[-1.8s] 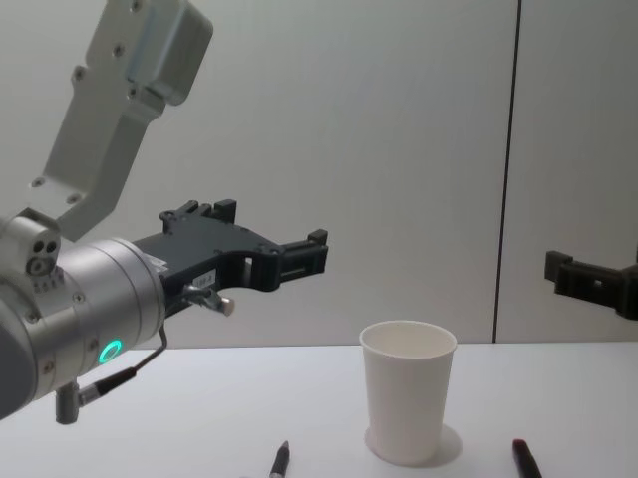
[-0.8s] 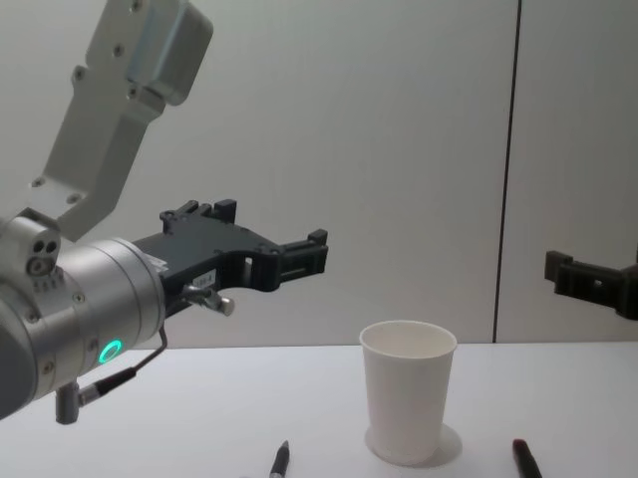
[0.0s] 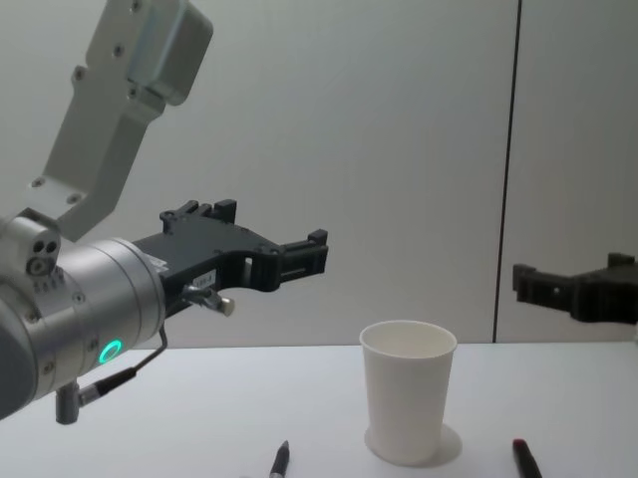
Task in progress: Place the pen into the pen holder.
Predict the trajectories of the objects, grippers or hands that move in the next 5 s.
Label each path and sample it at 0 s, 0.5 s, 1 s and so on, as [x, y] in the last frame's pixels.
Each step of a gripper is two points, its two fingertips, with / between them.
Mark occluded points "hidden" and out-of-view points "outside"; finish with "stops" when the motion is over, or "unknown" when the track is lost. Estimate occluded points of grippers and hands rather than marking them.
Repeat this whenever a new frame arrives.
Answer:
black marker with red ends: [532, 474] [532, 474] [532, 474] [532, 474] [532, 474] [532, 474] [521, 475] [525, 461] [530, 419] [520, 348] [498, 283]
right gripper: [521, 275]/[618, 263] [506, 330]/[602, 320] [498, 379]/[591, 371] [490, 429]/[579, 421] [485, 473]/[571, 466] [493, 476]/[572, 476] [514, 476]/[551, 476] [515, 457]/[543, 455] [512, 410]/[540, 405] [502, 337]/[529, 332] [481, 274]/[507, 267]

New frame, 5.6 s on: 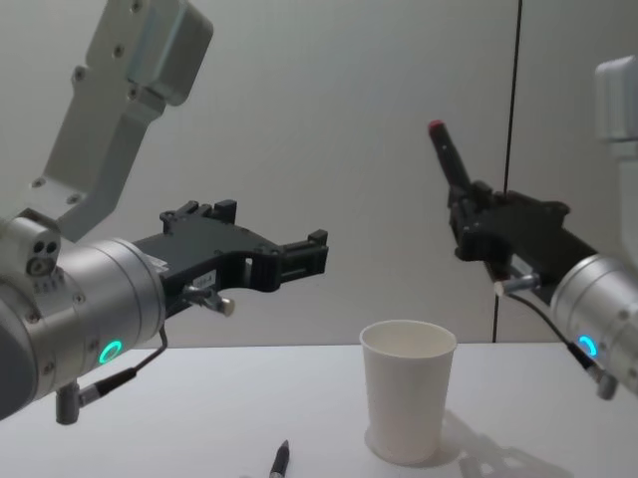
black marker with red ends: [471, 205] [429, 231] [392, 262] [401, 346] [402, 366] [399, 373] stops
left gripper: [226, 208]/[319, 238] [226, 208]/[319, 238] [226, 208]/[319, 238] [226, 208]/[319, 238] [226, 208]/[319, 238] [226, 208]/[319, 238] [226, 208]/[319, 238] [226, 208]/[319, 238] [226, 208]/[319, 238] [224, 224]/[317, 250] [221, 248]/[313, 269]
right gripper: [456, 198]/[480, 190] [415, 223]/[438, 216] [379, 255]/[400, 247] [359, 271]/[397, 259] [352, 262]/[411, 246] [364, 241]/[437, 224] [433, 216]/[516, 210] [510, 225]/[601, 228] [553, 244]/[632, 256] [569, 254]/[636, 270] [576, 259]/[636, 276]

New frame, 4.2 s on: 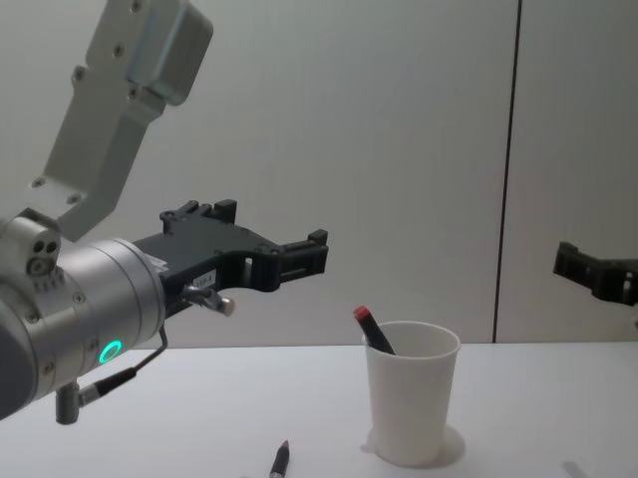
left gripper: [226, 208]/[319, 238] [223, 232]/[315, 257] [219, 262]/[311, 280] [213, 326]/[304, 335] [211, 386]/[302, 389] [221, 428]/[310, 441] [225, 460]/[313, 476] [228, 474]/[316, 476] [232, 476]/[317, 476] [238, 476]/[302, 476] [245, 476]/[282, 476]
right gripper: [565, 251]/[636, 266] [572, 256]/[636, 272] [577, 260]/[636, 277] stops

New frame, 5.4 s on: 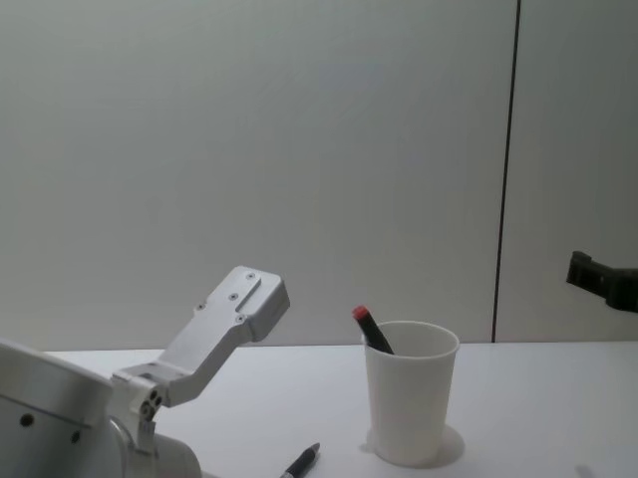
black and silver ballpoint pen: [287, 476] [250, 438] [212, 399] [232, 329] [260, 261] [318, 199] [362, 154] [397, 119] [402, 114] stops
left gripper: [251, 476]/[265, 476] [227, 443]/[241, 446] [202, 408]/[217, 414] [215, 337]/[234, 345] [236, 269]/[258, 278] [287, 217]/[310, 225] [325, 181]/[350, 187] [356, 155]/[382, 161] [362, 149]/[387, 156] stops
right gripper: [578, 261]/[636, 277] [578, 261]/[636, 277] [578, 261]/[636, 277] [578, 261]/[636, 277] [578, 261]/[636, 277] [578, 261]/[636, 277] [577, 260]/[636, 276] [575, 259]/[636, 274] [550, 236]/[636, 242] [531, 186]/[612, 200] [516, 109]/[584, 146]

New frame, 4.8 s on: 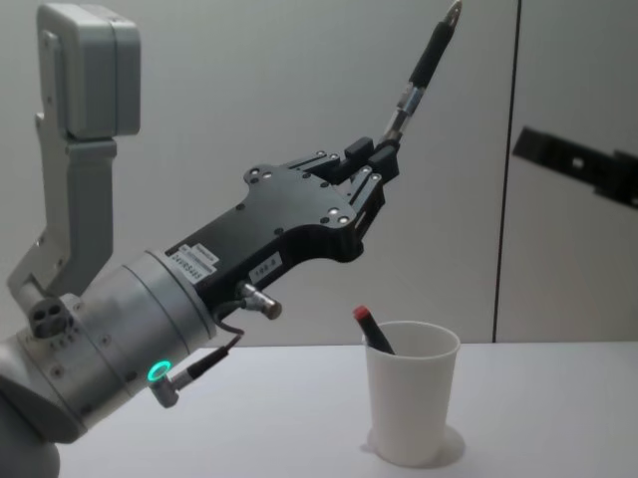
black and silver ballpoint pen: [404, 112] [404, 112] [404, 112] [404, 112] [404, 112] [405, 112] [408, 108] [414, 97] [420, 87] [458, 95] [510, 132]
left gripper: [364, 147]/[389, 154] [364, 147]/[389, 154] [364, 147]/[389, 154] [364, 147]/[389, 154] [364, 147]/[389, 154] [364, 147]/[389, 154] [361, 145]/[395, 157] [350, 140]/[410, 164] [336, 136]/[424, 173] stops
right gripper: [522, 142]/[601, 171] [506, 58]/[558, 108] [474, 25]/[533, 83] [431, 30]/[502, 85] [400, 35]/[468, 81] [401, 39]/[442, 66] [412, 34]/[437, 49] [415, 23]/[441, 39] [421, 14]/[448, 29] [458, 23]/[483, 35] [508, 67]/[533, 70]

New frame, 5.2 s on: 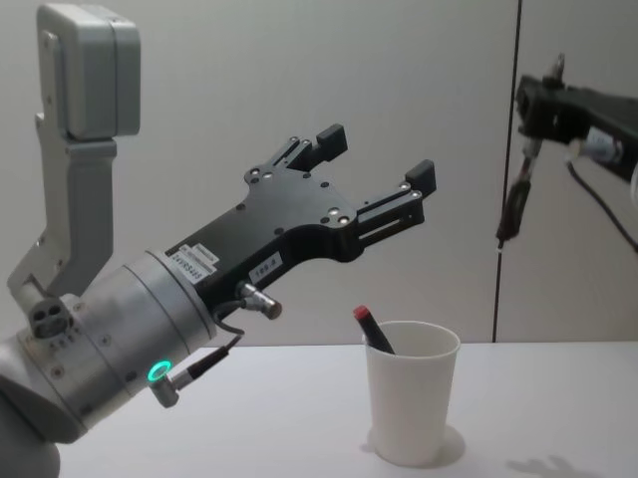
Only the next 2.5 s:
black and silver ballpoint pen: [530, 152] [502, 208] [455, 274] [432, 374] stops
right gripper: [527, 91]/[553, 89] [497, 150]/[523, 146] [450, 195]/[475, 191] [417, 218]/[456, 212] [396, 230]/[463, 218] [384, 237]/[467, 221]

